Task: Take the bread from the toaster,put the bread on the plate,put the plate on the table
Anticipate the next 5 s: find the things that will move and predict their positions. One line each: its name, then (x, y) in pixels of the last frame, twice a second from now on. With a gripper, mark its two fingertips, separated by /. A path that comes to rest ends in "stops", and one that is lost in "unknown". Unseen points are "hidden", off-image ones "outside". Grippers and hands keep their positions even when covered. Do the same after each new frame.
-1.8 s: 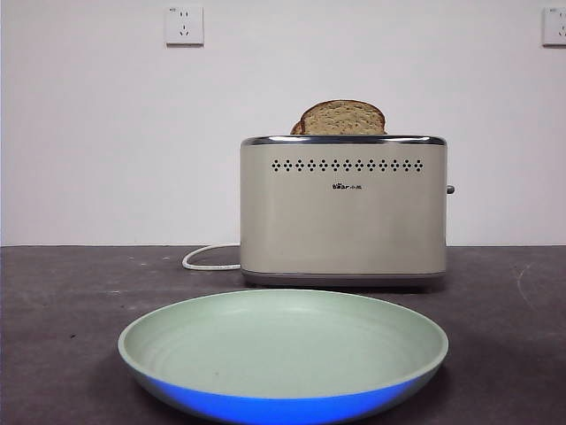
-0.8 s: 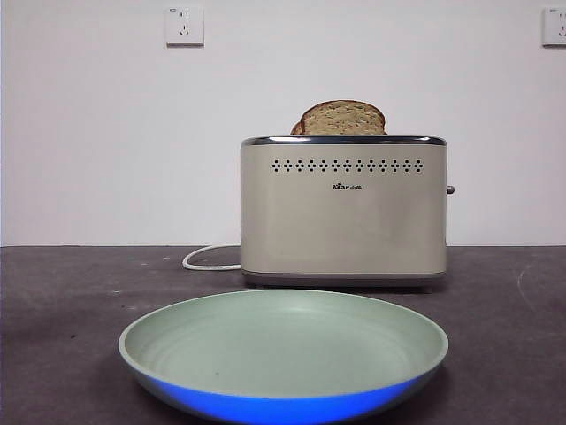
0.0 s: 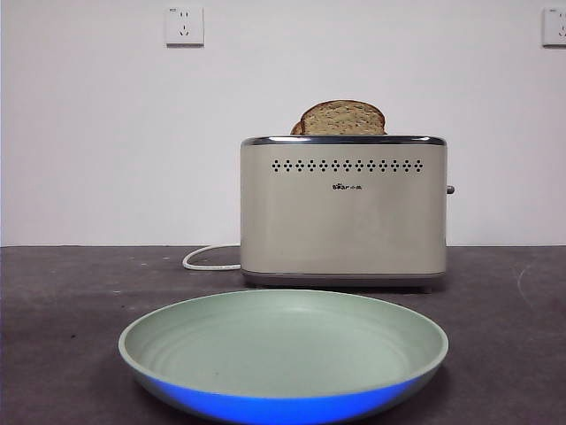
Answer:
slice of bread: (343, 148) (343, 148) (343, 148) (343, 148) (343, 148) (344, 147) (345, 132) (338, 73) (326, 19) hidden (124, 2)
left gripper: outside outside outside (268, 42)/(309, 14) (287, 72)/(325, 54) (316, 115)/(344, 111) (326, 98)/(331, 98) (327, 72)/(332, 72) outside outside outside

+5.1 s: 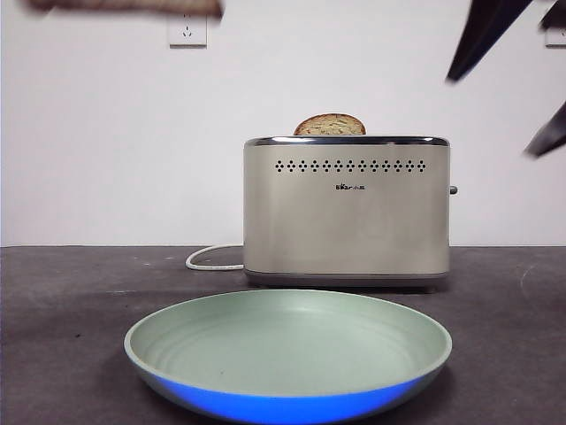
slice of bread: (124, 2) (87, 18) (100, 10) (150, 43) (203, 93) (236, 142) (312, 186) (364, 302) (366, 313) stops
pale green plate: (283, 355) (283, 355) (283, 355) (234, 238) (209, 155) (229, 165) (311, 190) (364, 304) (364, 319) stops
right gripper: (451, 80)/(528, 154) (362, 246)/(436, 297) (384, 298)/(410, 310) (360, 215)/(370, 212) (350, 135)/(359, 136) (362, 132)/(371, 133) (415, 151)/(424, 150) (453, 261)/(464, 259) (446, 293)/(483, 300) (426, 117)/(500, 166) outside

